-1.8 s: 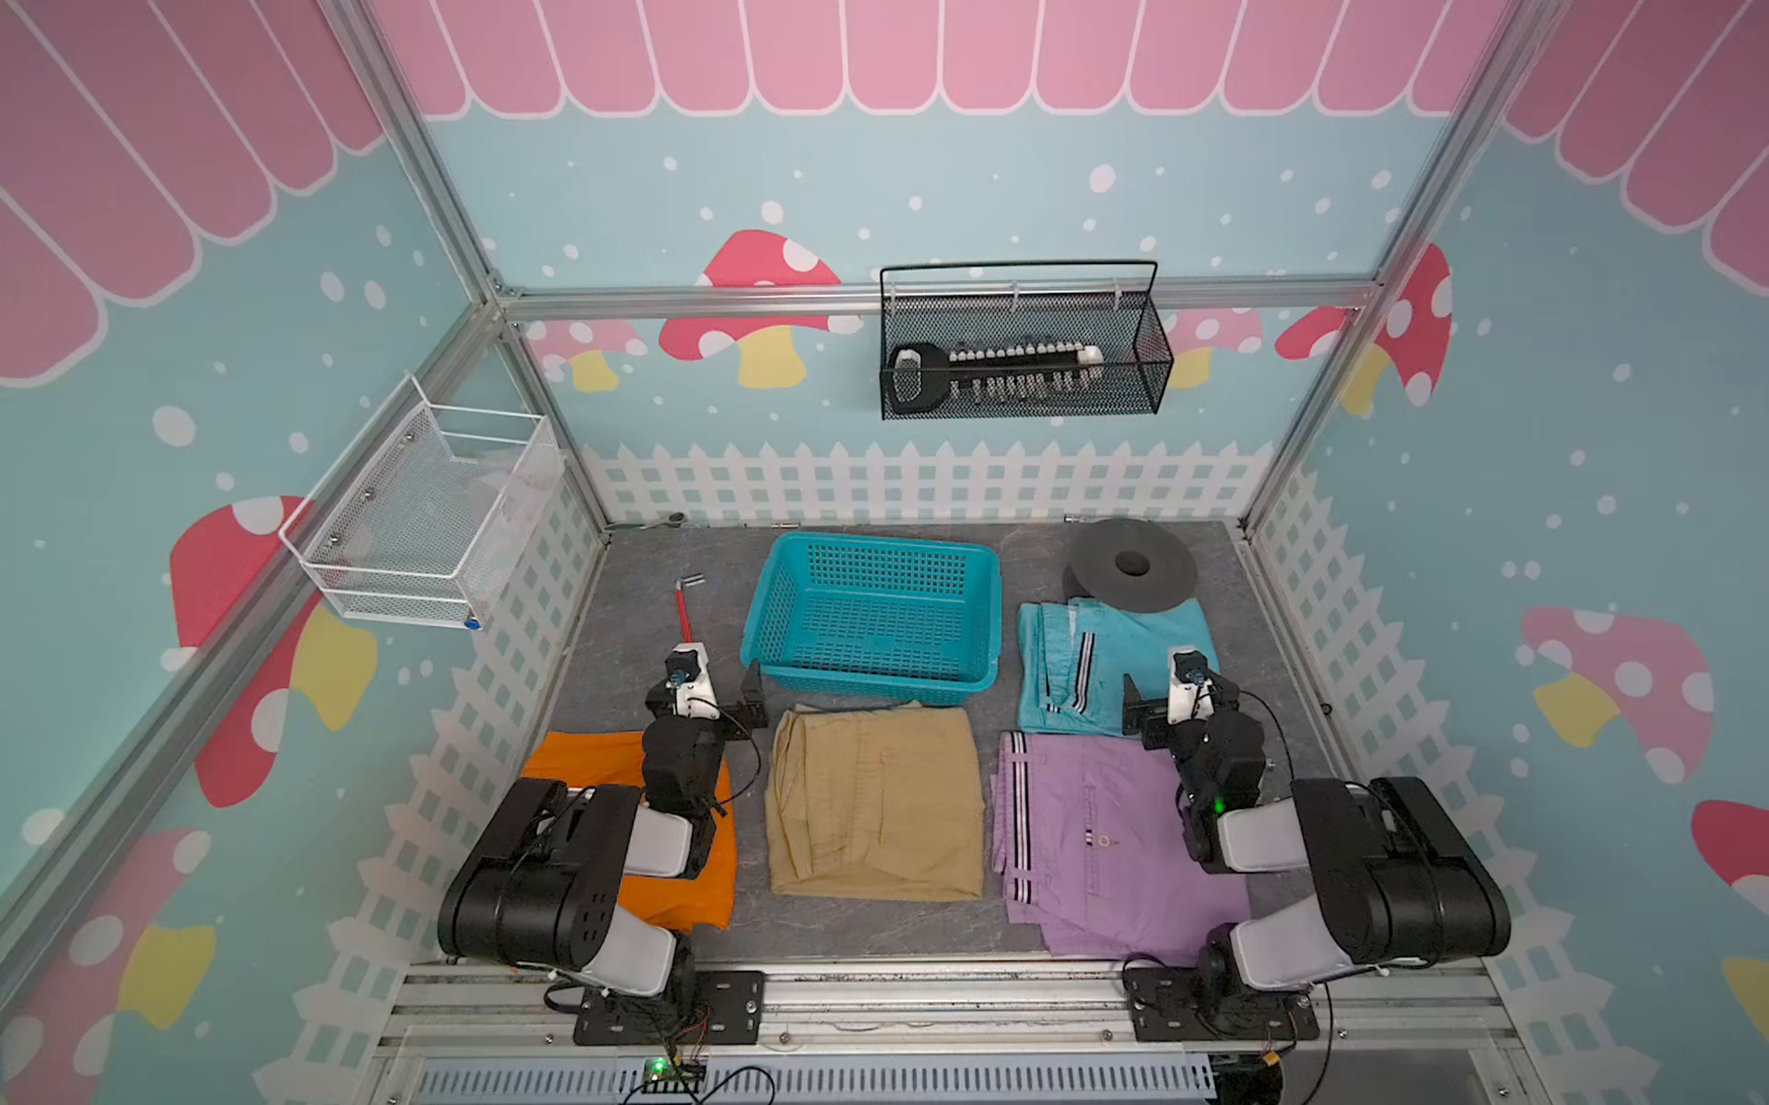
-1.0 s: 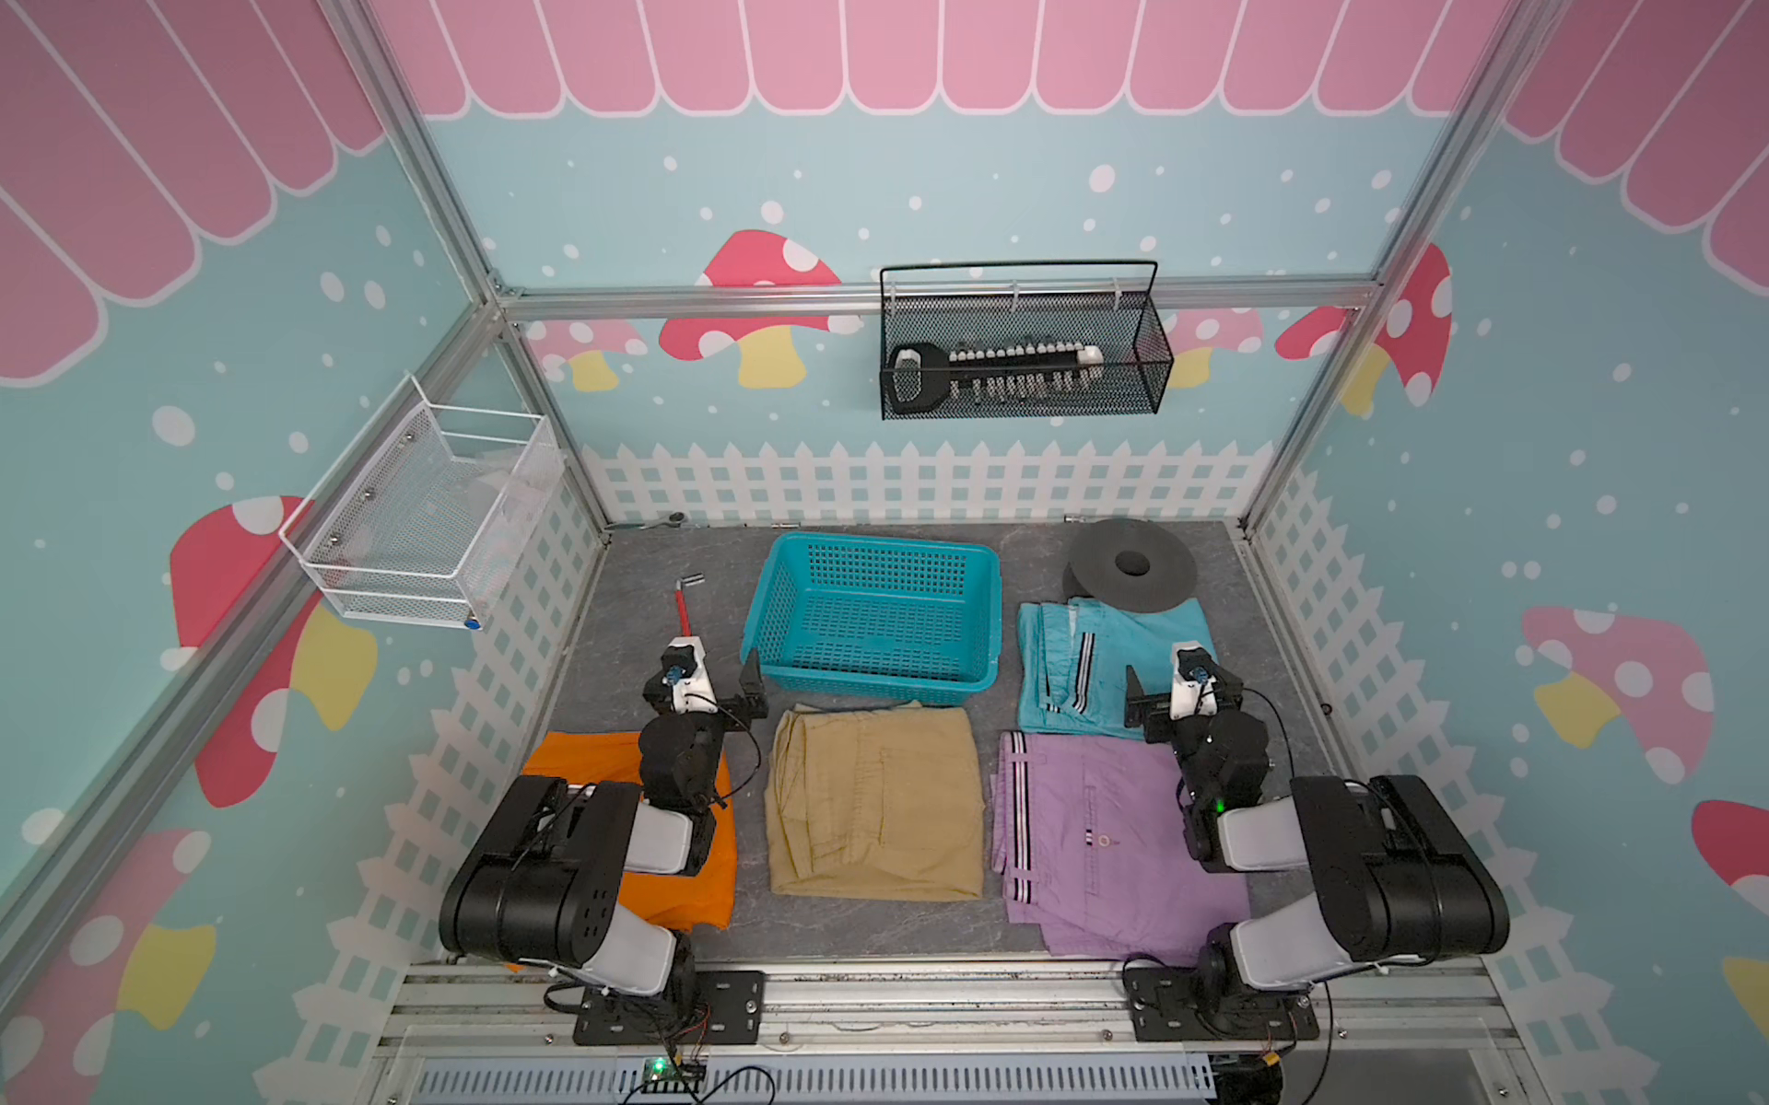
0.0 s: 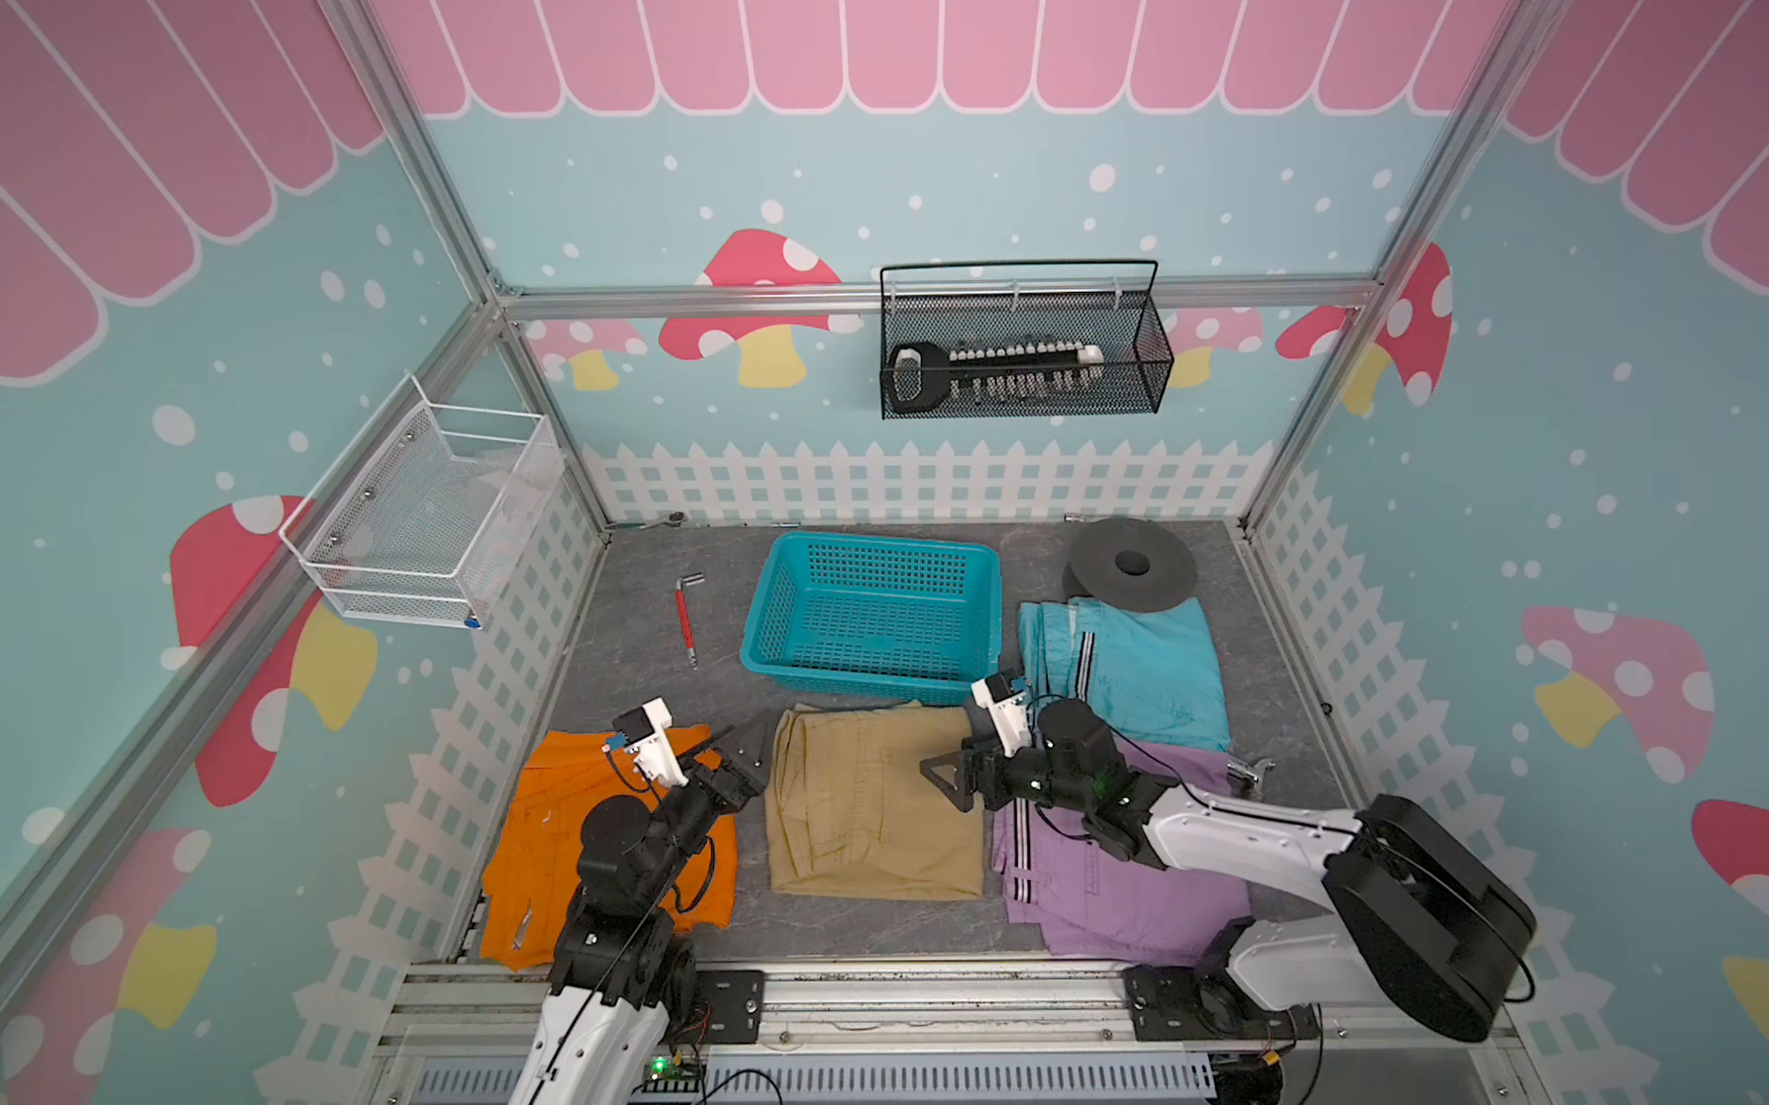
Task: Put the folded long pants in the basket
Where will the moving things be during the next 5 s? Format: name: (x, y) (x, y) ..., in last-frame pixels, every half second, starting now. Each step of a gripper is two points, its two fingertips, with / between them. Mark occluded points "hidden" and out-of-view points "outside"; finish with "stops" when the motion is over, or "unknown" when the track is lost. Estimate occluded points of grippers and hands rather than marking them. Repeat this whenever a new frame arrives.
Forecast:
folded khaki pants: (876, 801) (876, 801) (877, 802) (880, 804) (882, 804) (879, 808) (872, 782) (868, 678) (871, 650) (873, 622) (874, 625)
robot's left gripper: (737, 730)/(773, 716) (757, 766)/(800, 726) (769, 770)/(815, 733) (771, 794)/(823, 758) (781, 791)/(833, 759) (807, 790)/(813, 787) (809, 765)/(815, 762) (815, 636)/(821, 632) (822, 587)/(828, 583) (830, 597)/(835, 594) (826, 603)/(832, 599)
robot's right gripper: (922, 765)/(962, 746) (924, 760)/(976, 745) (936, 760)/(945, 757) (948, 764)/(952, 763) (948, 765)/(953, 764) (945, 767)/(949, 766) (931, 763)/(935, 762) (907, 629)/(911, 627) (906, 564)/(910, 563) (907, 588)/(911, 588) (922, 608)/(926, 607)

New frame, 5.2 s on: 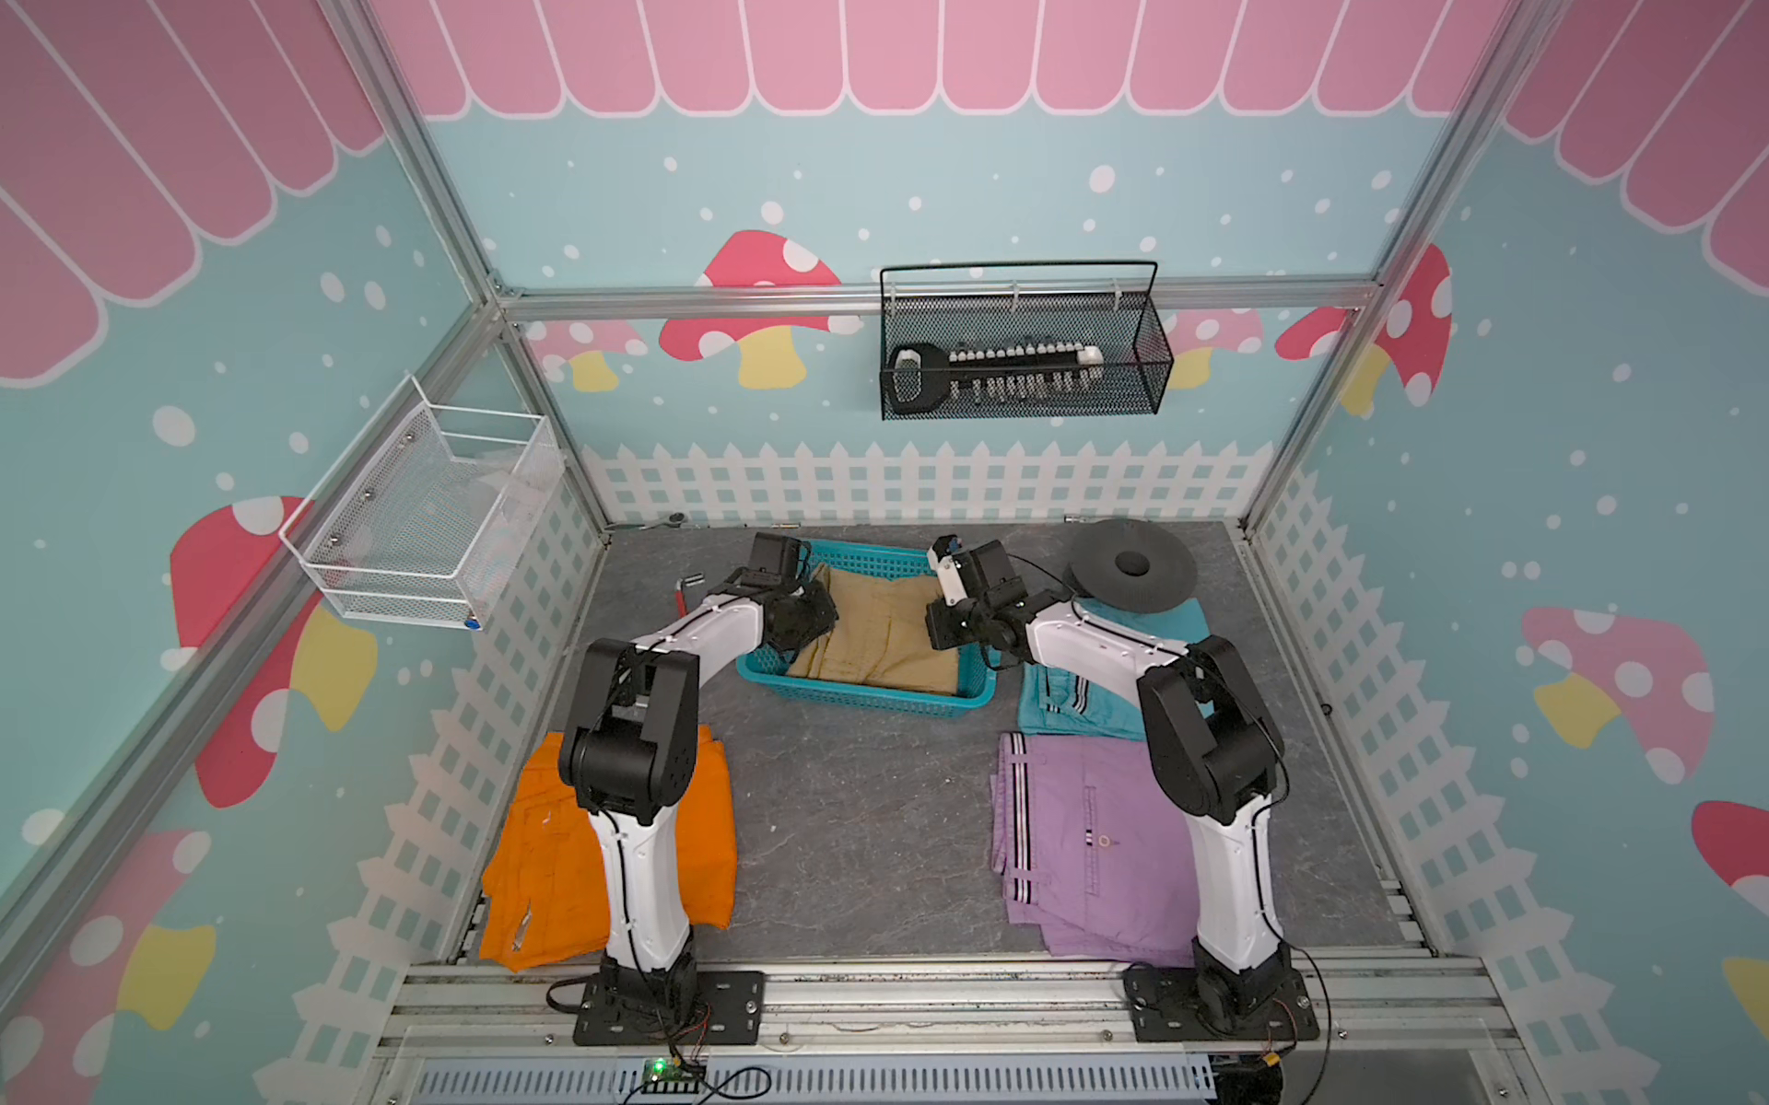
folded orange pants: (614, 840) (614, 840) (614, 840) (614, 840) (614, 840) (614, 840) (614, 840) (614, 840) (614, 840) (619, 843) (781, 838)
robot's left gripper: (824, 622)/(834, 616) (818, 611)/(871, 585) (830, 583)/(887, 558) (832, 625)/(881, 595) (818, 626)/(866, 595) (809, 576)/(860, 542) (706, 692)/(755, 655) (663, 707)/(713, 665) (662, 707)/(712, 665) (667, 707)/(718, 666) (710, 726)/(759, 688)
robot's right gripper: (928, 620)/(932, 619) (899, 625)/(936, 611) (897, 596)/(937, 580) (883, 629)/(915, 616) (877, 613)/(908, 598) (862, 564)/(900, 542) (802, 742)/(837, 703) (740, 852)/(769, 818) (702, 838)/(734, 809) (725, 826)/(727, 824) (885, 823)/(887, 822)

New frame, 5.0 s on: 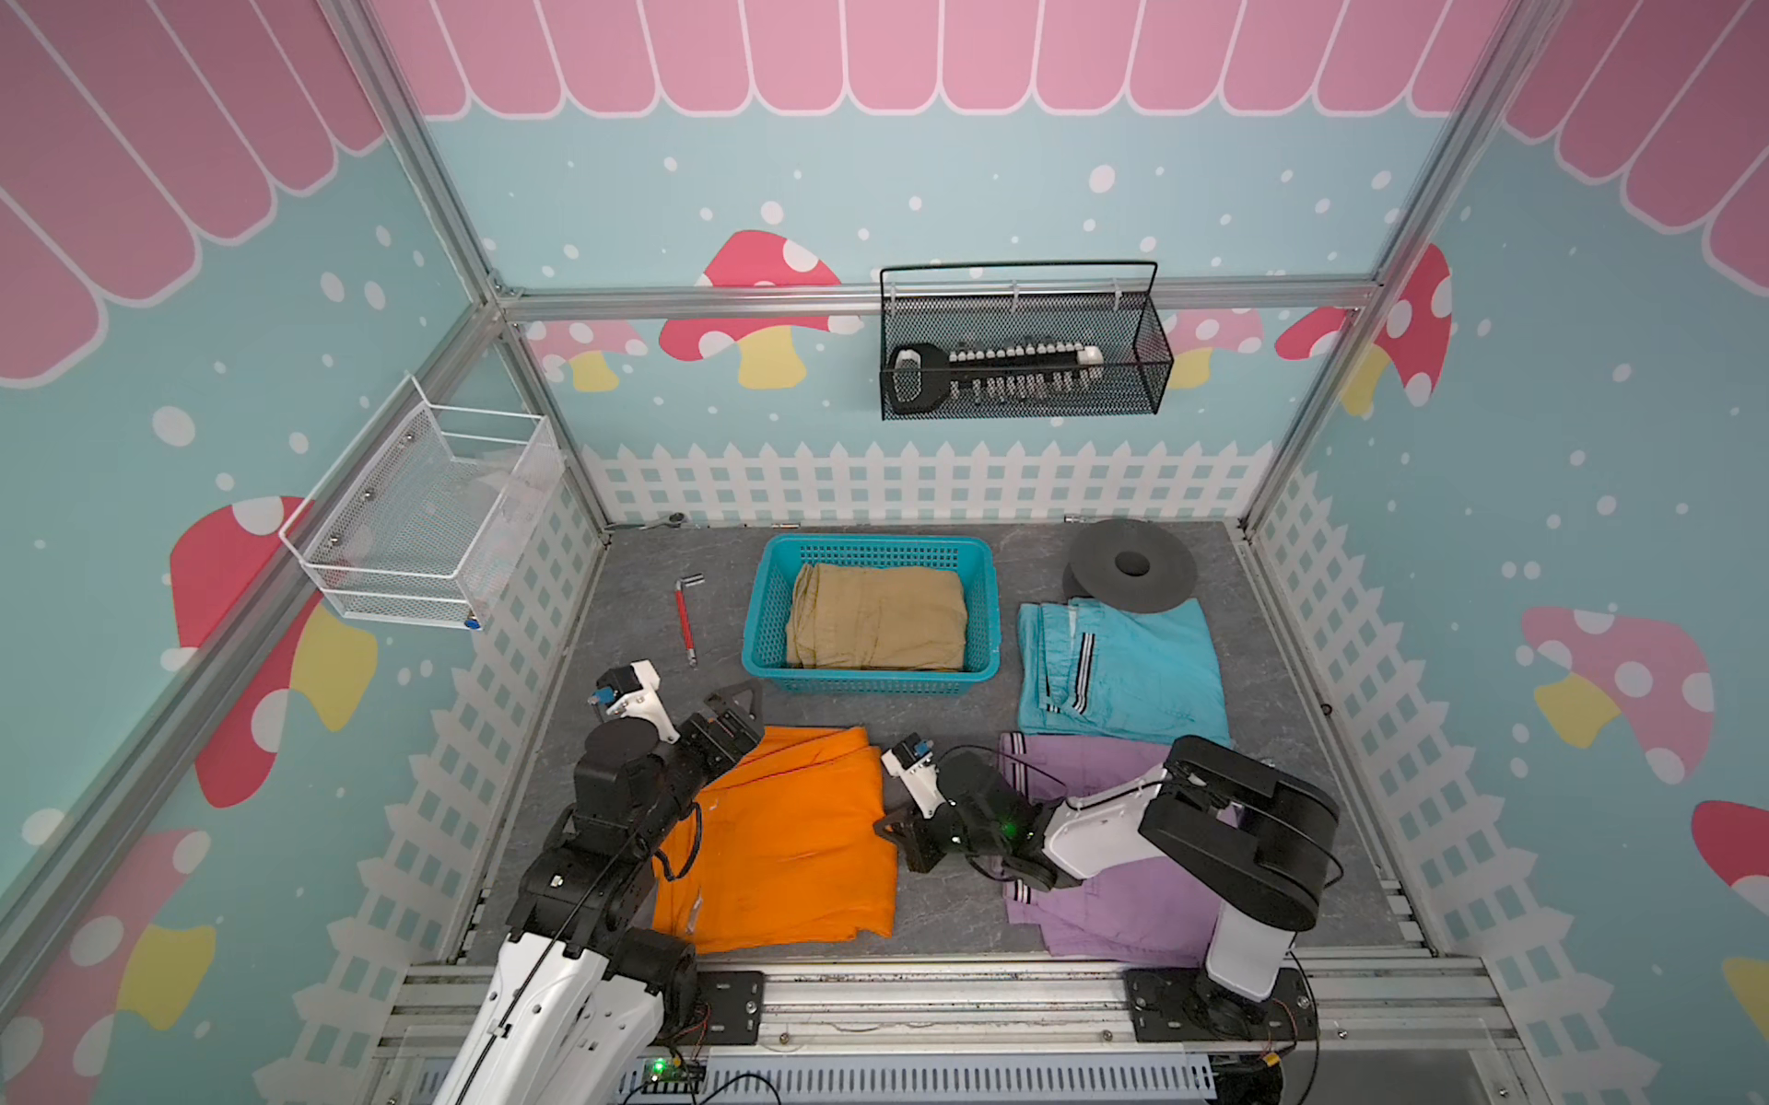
folded orange pants: (777, 840) (839, 806) (858, 801) (862, 801) (865, 801) (872, 802) (880, 790) (887, 704) (879, 608) stops
robot's left gripper: (708, 722)/(758, 685) (719, 771)/(768, 729) (714, 808)/(765, 761) (744, 799)/(791, 756) (762, 807)/(800, 773) (791, 797)/(796, 793) (811, 774)/(816, 770) (824, 675)/(829, 671) (821, 584)/(826, 579) stops
robot's right gripper: (878, 826)/(880, 824) (937, 796)/(939, 795) (957, 794)/(959, 793) (956, 794)/(958, 793) (955, 791)/(957, 790) (957, 789)/(959, 788) (953, 777)/(955, 776) (945, 672)/(947, 671) (932, 580)/(935, 579) (937, 563)/(939, 563) (934, 580)/(937, 579)

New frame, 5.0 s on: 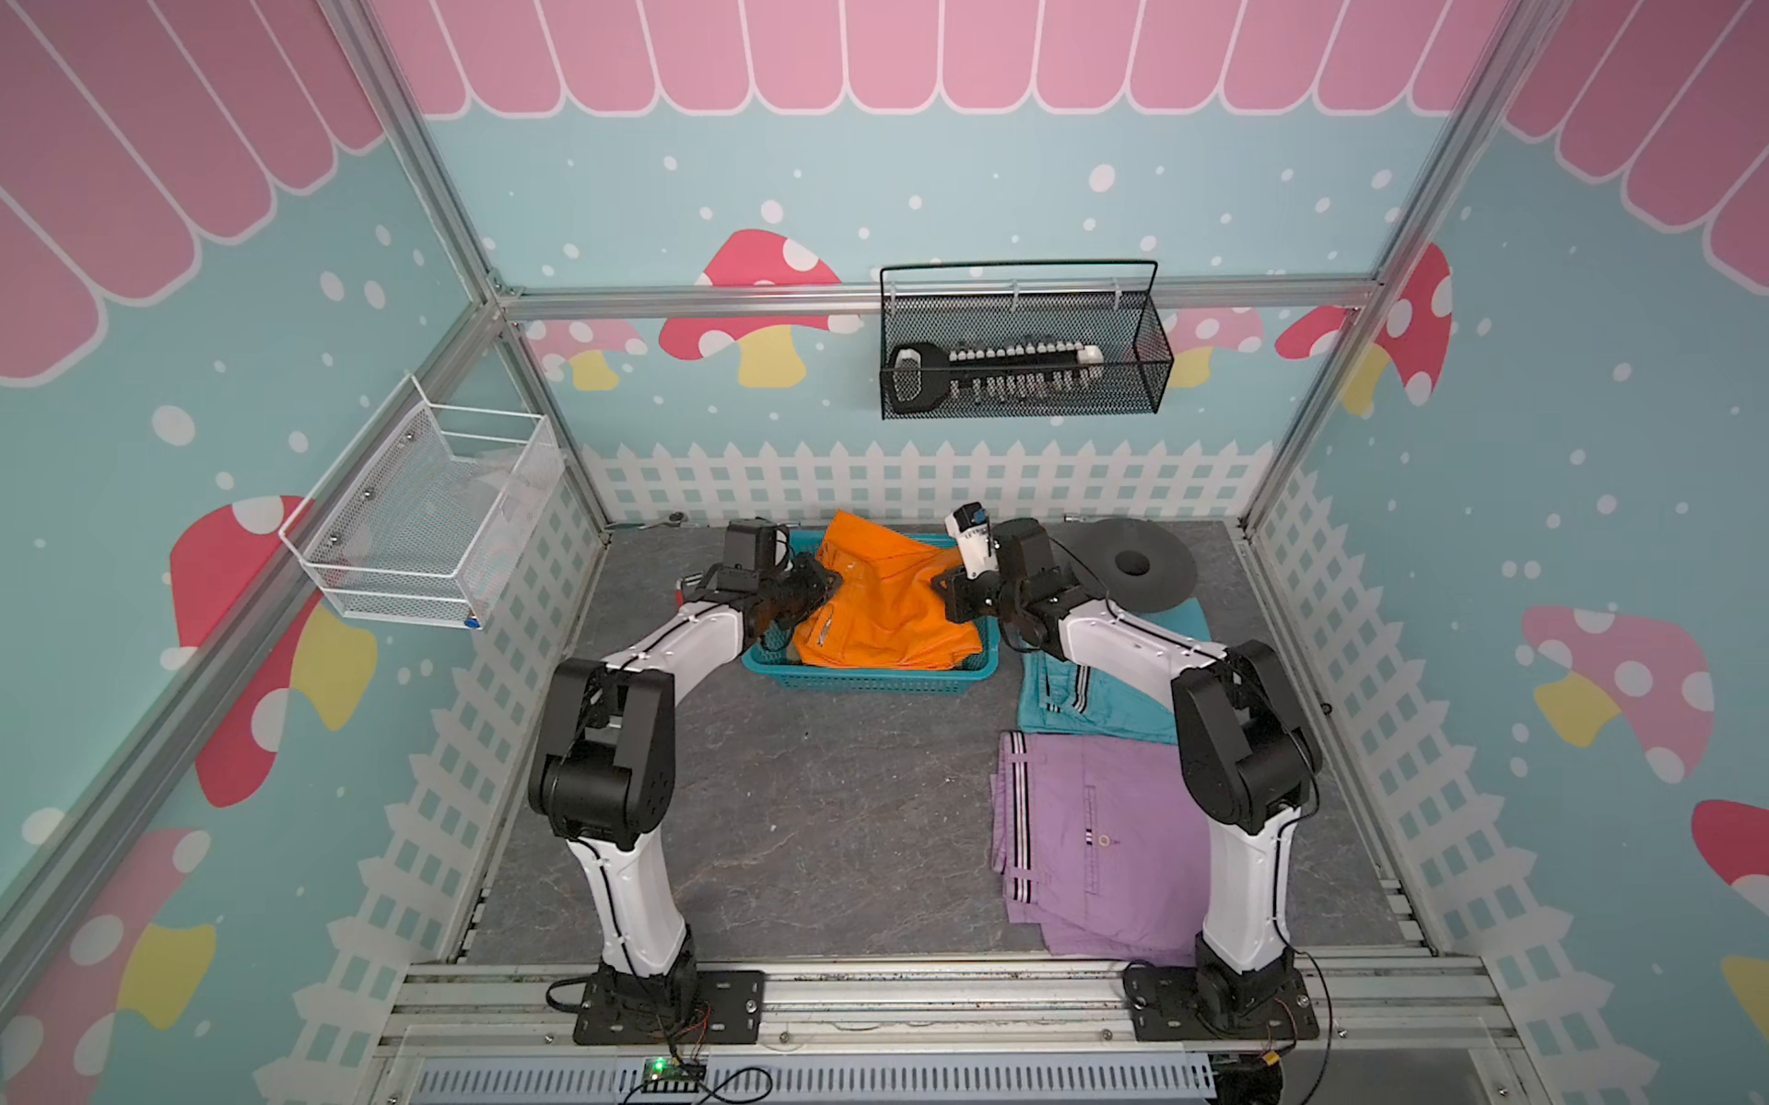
robot's left gripper: (834, 583)/(839, 578) (825, 578)/(831, 574) (801, 596)/(830, 572) (833, 474)/(867, 453) (862, 554)/(894, 537) (830, 571)/(867, 549) (830, 572)/(868, 551) (830, 573)/(870, 551) (877, 612)/(941, 598) (933, 820)/(990, 824) (1012, 832)/(1062, 833)
robot's right gripper: (935, 580)/(937, 579) (936, 582)/(938, 581) (942, 585)/(961, 579) (902, 537)/(923, 529) (909, 604)/(929, 597) (917, 614)/(937, 607) (912, 567)/(935, 559) (915, 596)/(937, 588) (953, 545)/(1000, 528) (1059, 635)/(1119, 616) (1055, 648)/(1115, 628)

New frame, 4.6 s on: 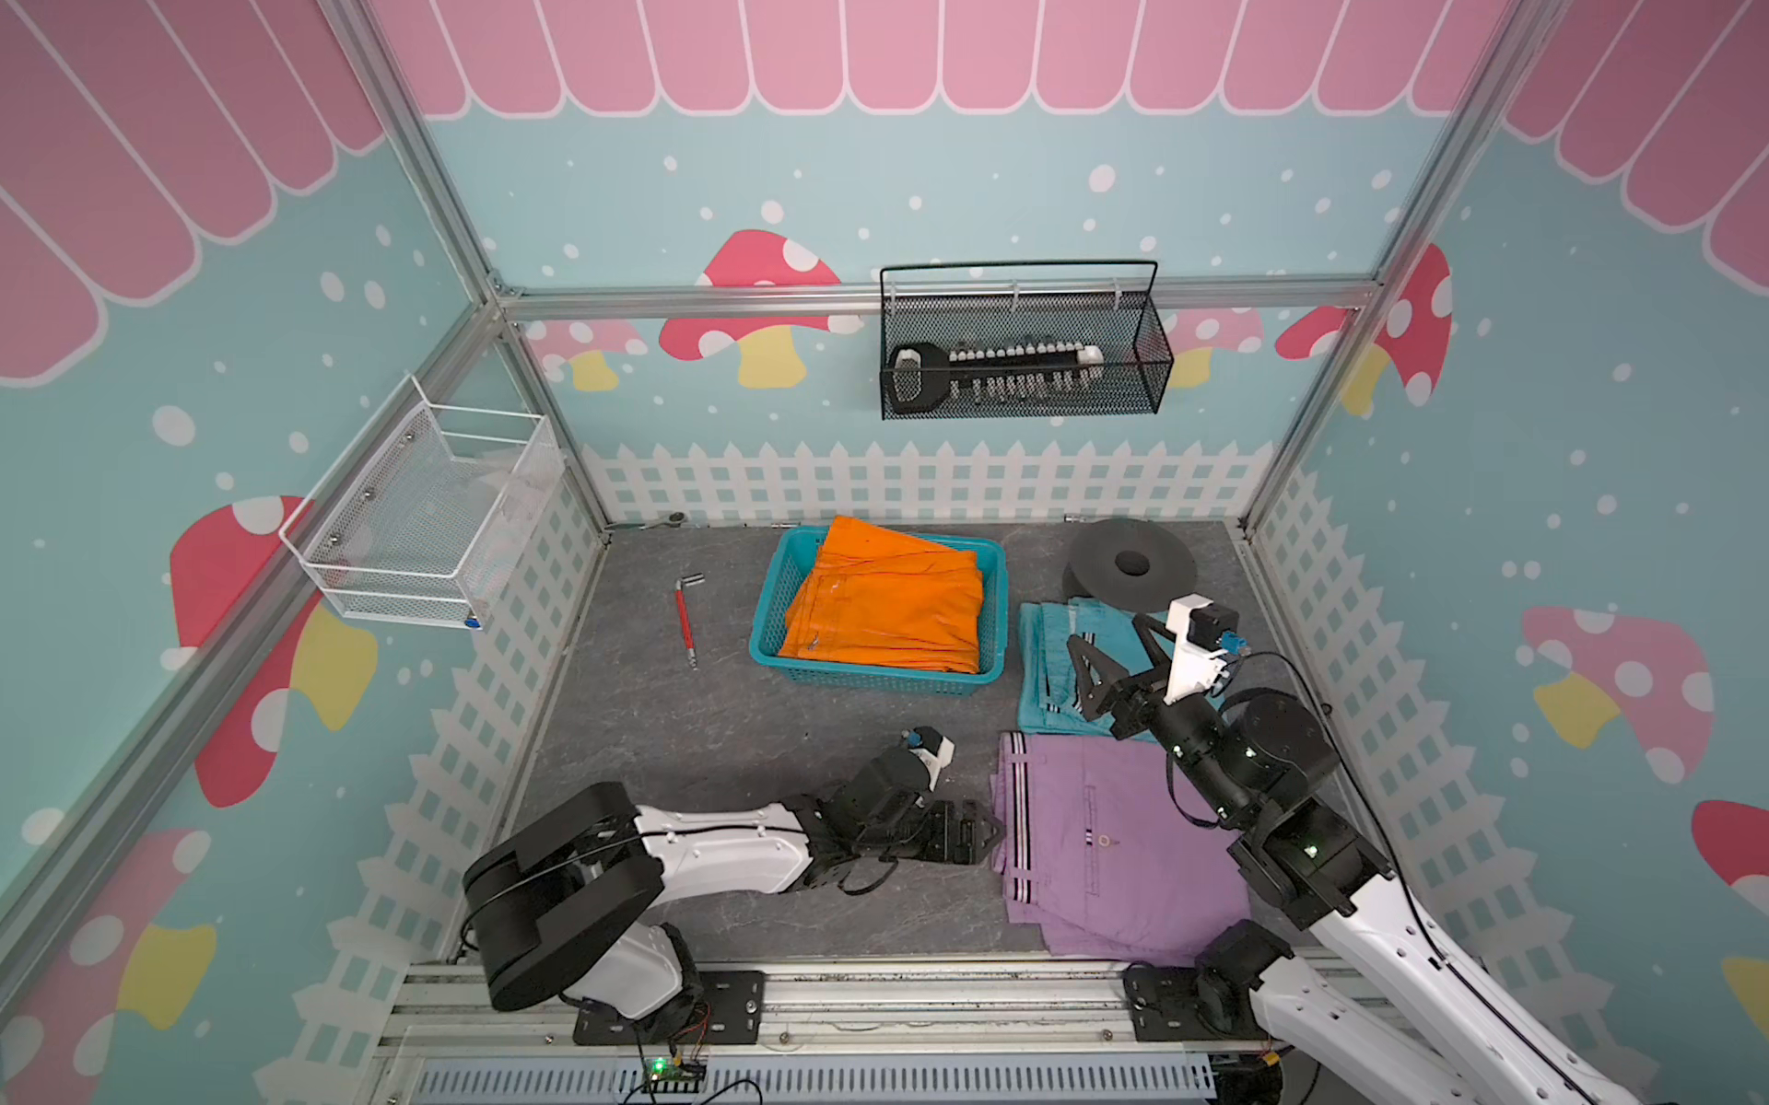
folded purple pants: (1119, 843) (1130, 843) (1142, 843) (1020, 823) (987, 815) (976, 809) (957, 762) (928, 661) (893, 593) (885, 581) (878, 566)
robot's left gripper: (948, 829)/(1005, 833) (1024, 830)/(1071, 831) (1065, 832)/(1068, 832) (949, 813)/(954, 813) (911, 808)/(916, 808) (900, 805)/(905, 805) (888, 788)/(894, 788) (849, 605)/(854, 603) (832, 576)/(837, 574) stops
robot's right gripper: (1069, 638)/(1131, 619) (1059, 647)/(1119, 628) (1053, 664)/(1112, 644) (1038, 713)/(1090, 695) (1030, 776)/(1077, 769) (1015, 782)/(1059, 775) (1014, 762)/(1018, 760) (979, 613)/(984, 611) (942, 595)/(946, 593) (925, 557)/(929, 555) (930, 568)/(935, 567)

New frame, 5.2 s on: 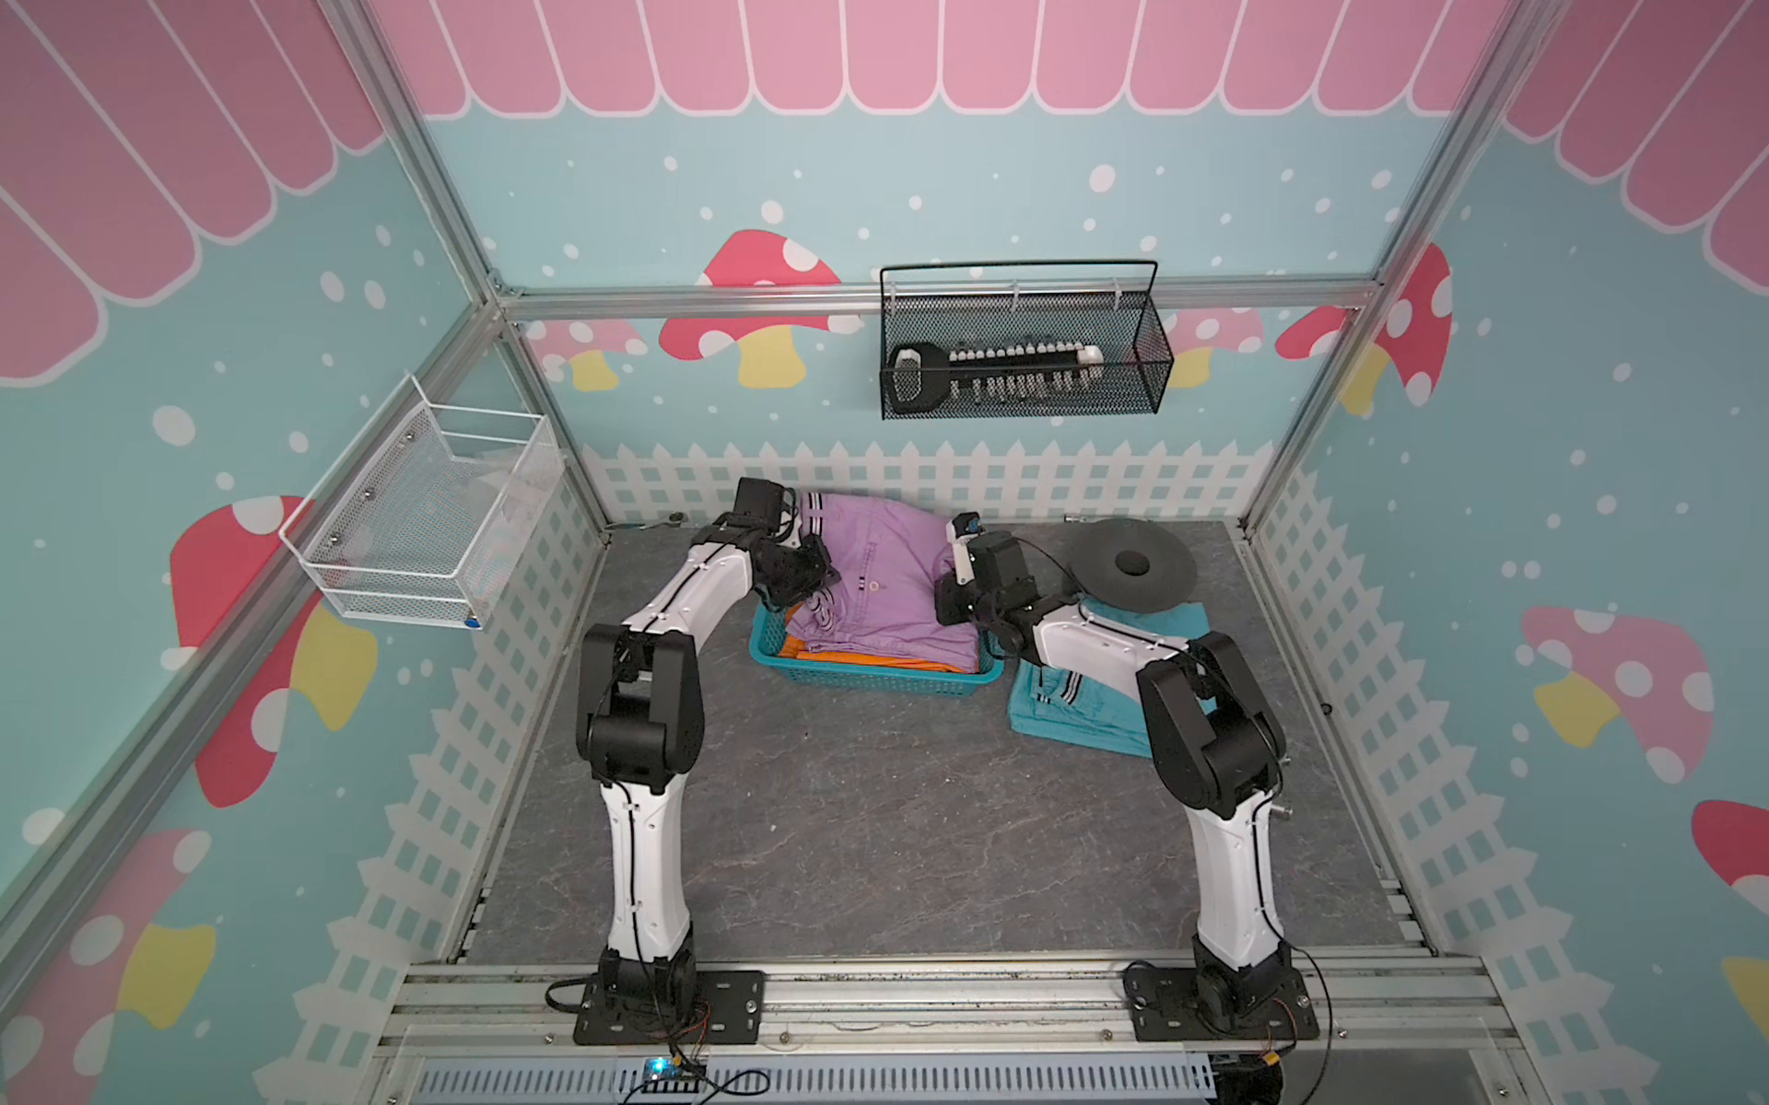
robot's left gripper: (831, 579)/(836, 577) (823, 534)/(828, 532) (830, 597)/(834, 594) (805, 593)/(846, 573) (849, 476)/(857, 473) (867, 553)/(870, 552) (821, 563)/(844, 551) (835, 606)/(859, 594) (835, 622)/(872, 607) (859, 737)/(906, 729) (821, 746)/(859, 730)
robot's right gripper: (938, 585)/(942, 584) (943, 550)/(948, 549) (934, 596)/(938, 595) (938, 596)/(957, 593) (914, 520)/(940, 515) (907, 565)/(928, 560) (933, 561)/(956, 556) (931, 642)/(954, 634) (936, 630)/(969, 618) (1081, 693)/(1132, 714) (1111, 740)/(1138, 787)

